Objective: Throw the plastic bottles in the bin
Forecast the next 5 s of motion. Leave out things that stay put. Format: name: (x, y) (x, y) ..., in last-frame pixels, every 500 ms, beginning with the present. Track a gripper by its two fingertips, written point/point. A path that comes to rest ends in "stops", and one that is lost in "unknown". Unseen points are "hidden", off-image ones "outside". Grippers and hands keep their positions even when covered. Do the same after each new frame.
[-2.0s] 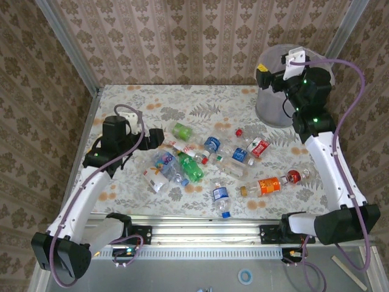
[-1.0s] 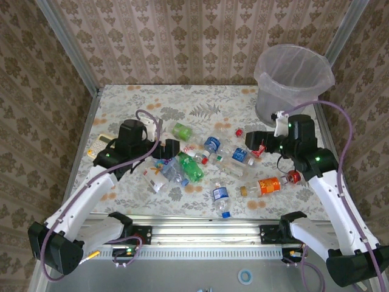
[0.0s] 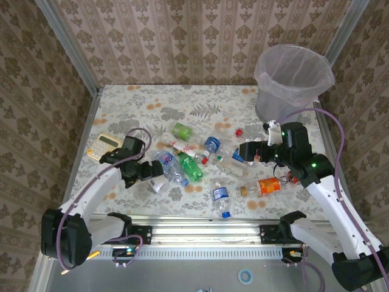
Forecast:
clear bottle with white and orange label: (153, 176) (150, 178) (148, 176) (147, 159) (154, 143) (196, 133) (219, 133) (229, 138) (236, 142) (239, 143) (240, 143)
robot's left gripper: (138, 179)/(159, 173) (142, 185)/(162, 179) (144, 190)/(158, 185) (142, 184)/(154, 181) (147, 156)/(160, 157) (188, 141)/(198, 148) (214, 144)/(222, 152) (221, 147)/(228, 156) (227, 150)/(233, 160) stops
robot's right gripper: (240, 148)/(260, 146) (240, 148)/(259, 146) (239, 148)/(257, 146) (237, 147)/(256, 145) (236, 144)/(254, 142) (238, 139)/(254, 136) (235, 135)/(247, 133) (234, 134)/(245, 133) (232, 132)/(243, 131) stops

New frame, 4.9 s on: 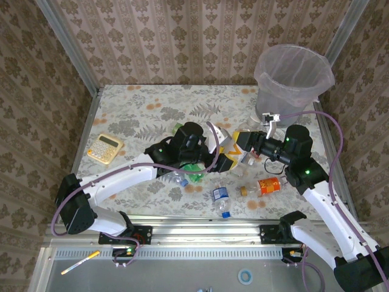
clear bottle with white and orange label: (239, 143) (242, 144) (248, 144) (261, 132) (278, 100) (291, 66) (300, 52) hidden hidden hidden hidden
robot's left gripper: (229, 151)/(235, 161) (228, 145)/(239, 163) (211, 137)/(225, 152) (193, 132)/(210, 144) (189, 132)/(207, 142) (188, 133)/(205, 142) (187, 133)/(204, 141) (187, 133)/(204, 142) (185, 133)/(202, 141) (184, 133)/(202, 141) (177, 140)/(195, 145)
robot's right gripper: (234, 134)/(241, 133) (235, 134)/(242, 134) (239, 136)/(247, 137) (250, 128)/(263, 125) (268, 88)/(286, 84) (280, 44)/(300, 42) (286, 37)/(310, 37) (280, 41)/(309, 39) (287, 51)/(314, 49) (284, 53)/(309, 47) (261, 79)/(289, 68)

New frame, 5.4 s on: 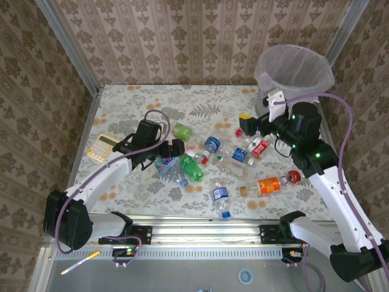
large clear bottle with colourful blue label: (170, 167) (170, 167) (170, 166) (171, 166) (171, 165) (170, 166) (170, 168) (170, 170) (173, 169) (173, 164) (173, 159)
robot's left gripper: (162, 150)/(181, 147) (152, 170)/(169, 163) (153, 170)/(167, 162) (156, 168)/(168, 161) (158, 163)/(165, 160) (156, 166)/(161, 163) (151, 169)/(164, 164) (153, 168)/(167, 163) (161, 167)/(173, 164) (163, 166)/(169, 165) (160, 162)/(165, 162)
robot's right gripper: (242, 114)/(265, 101) (231, 138)/(251, 123) (231, 142)/(250, 128) (233, 145)/(252, 131) (233, 147)/(252, 134) (233, 148)/(252, 135) (232, 149)/(251, 136) (233, 149)/(252, 136) (234, 149)/(253, 136) (234, 150)/(253, 138) (232, 152)/(250, 140)

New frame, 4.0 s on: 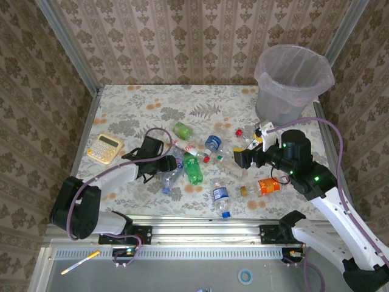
large clear bottle with colourful blue label: (173, 169) (173, 164) (173, 159) (178, 154) (199, 147) (210, 143) (215, 143) (219, 143) (222, 142) (239, 113) (255, 75)
robot's left gripper: (161, 167)/(173, 164) (163, 166)/(169, 165) (160, 162)/(165, 162) (169, 153)/(172, 155) (191, 145)/(194, 147) (201, 142)/(203, 145) (206, 142)/(208, 144) (208, 141)/(210, 144) (199, 136)/(210, 145) (181, 134)/(195, 142) (176, 135)/(191, 142)
robot's right gripper: (234, 149)/(253, 136) (234, 150)/(253, 138) (232, 152)/(250, 140) (226, 155)/(241, 143) (222, 158)/(234, 146) (218, 152)/(229, 141) (215, 146)/(224, 137) (219, 142)/(222, 139) (224, 143)/(228, 140) (239, 115)/(244, 112) (254, 77)/(261, 73)

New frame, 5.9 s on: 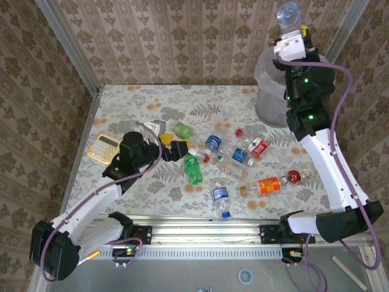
large clear bottle with colourful blue label: (291, 28) (322, 16) (291, 69) (280, 82) (283, 90) (283, 93) stops
green bottle with yellow cap: (193, 168) (193, 168) (193, 168) (193, 168) (193, 168) (193, 168) (192, 168) (189, 168) (186, 168) (190, 164) (198, 156)
robot's left gripper: (173, 135)/(188, 141) (176, 138)/(190, 143) (175, 139)/(190, 143) (175, 141)/(190, 145) (173, 152)/(190, 152) (181, 169)/(199, 170) (181, 171)/(199, 172) (180, 172)/(196, 173) (179, 174)/(190, 175) (182, 165)/(192, 168) (188, 160)/(197, 164)
robot's right gripper: (290, 30)/(300, 27) (316, 21)/(330, 19) (295, 30)/(326, 24) (299, 28)/(335, 22) (288, 57)/(322, 50) (277, 91)/(305, 86) (273, 106)/(299, 102) (270, 113)/(295, 109) (266, 118)/(289, 115) (260, 122)/(280, 122) (251, 127)/(267, 128)

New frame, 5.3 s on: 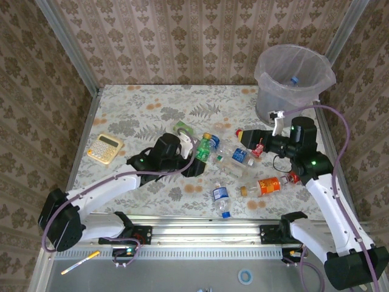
green bottle with yellow cap: (202, 151) (217, 151) (223, 153) (224, 153) (225, 152) (234, 143) (254, 120) (265, 95) (269, 77) (283, 67) (300, 61)
robot's left gripper: (197, 159)/(205, 165) (213, 159)/(220, 166) (217, 159)/(224, 167) (218, 160)/(225, 168) (217, 157)/(227, 169) (209, 152)/(222, 166) (202, 148)/(216, 161) (198, 145)/(213, 157) (196, 143)/(211, 154) stops
robot's right gripper: (240, 134)/(254, 134) (227, 139)/(238, 139) (226, 138)/(233, 139) (225, 139)/(231, 139) (226, 138)/(229, 139) (236, 129)/(241, 128) (258, 109)/(266, 106) (268, 84)/(277, 80) (256, 79)/(261, 73) (263, 69)/(268, 64) (281, 62)/(294, 51)

